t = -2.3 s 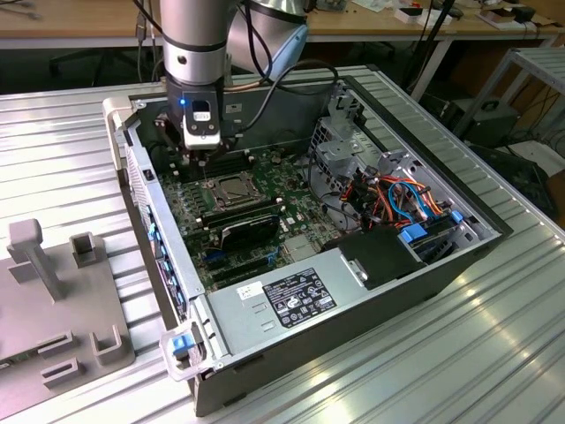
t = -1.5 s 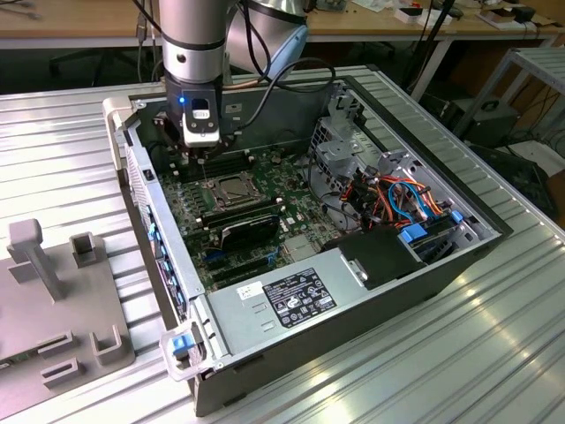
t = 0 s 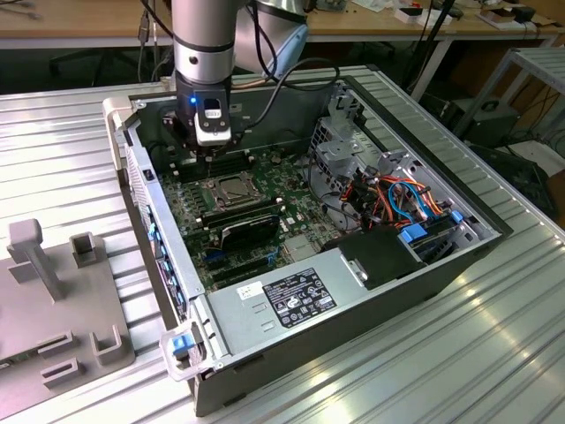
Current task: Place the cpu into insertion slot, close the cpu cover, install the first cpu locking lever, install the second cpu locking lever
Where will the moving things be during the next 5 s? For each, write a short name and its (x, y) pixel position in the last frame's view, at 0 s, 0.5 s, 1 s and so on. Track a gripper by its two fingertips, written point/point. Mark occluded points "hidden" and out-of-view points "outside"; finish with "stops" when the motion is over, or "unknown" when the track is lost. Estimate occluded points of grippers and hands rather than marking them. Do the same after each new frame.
metal cpu locking lever: (209, 167) (215, 169) (219, 170) (219, 170) (219, 170) (220, 170) (221, 170) (222, 172) stops
gripper: (204, 167)/(203, 166) (210, 166)/(209, 166) (213, 167)/(213, 167) (213, 168)/(213, 168) (214, 168)/(213, 168) (218, 167)/(218, 167) (220, 167)/(219, 167) (222, 168)/(222, 168) (228, 167)/(228, 167) (231, 166)/(231, 166) (233, 166)/(233, 166)

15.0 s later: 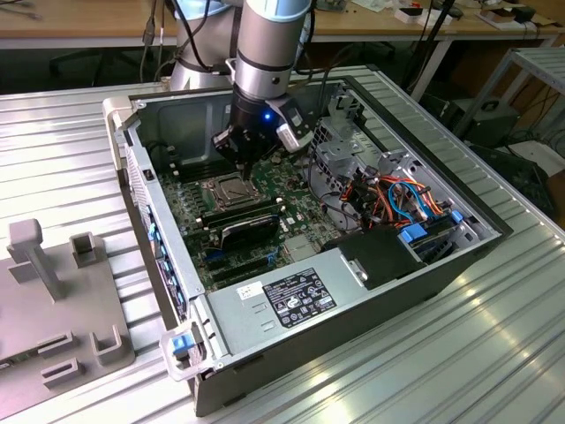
gripper: (245, 174)/(245, 174) (249, 178)/(248, 178) (249, 178)/(248, 178) (249, 178)/(249, 178) (250, 177)/(250, 177) (253, 177)/(252, 177) (254, 179)/(253, 179) (255, 182)/(255, 182) (257, 183)/(256, 183) (260, 188)/(260, 188) (255, 191)/(255, 191)

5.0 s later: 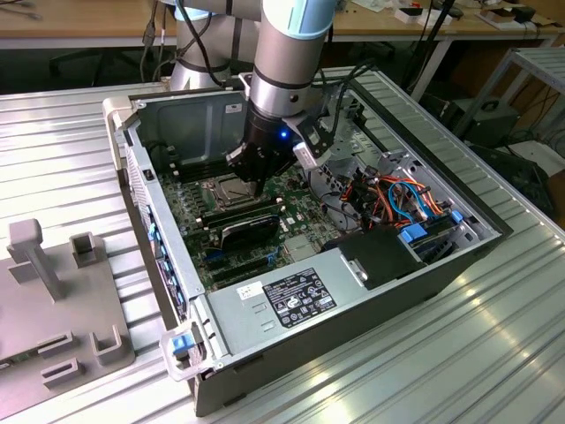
gripper: (255, 191)/(255, 191) (252, 192)/(251, 192) (252, 192)/(252, 192) (253, 193)/(253, 193) (244, 196)/(243, 196) (234, 199)/(234, 199) (224, 203)/(224, 203) (221, 206)/(221, 206) stops

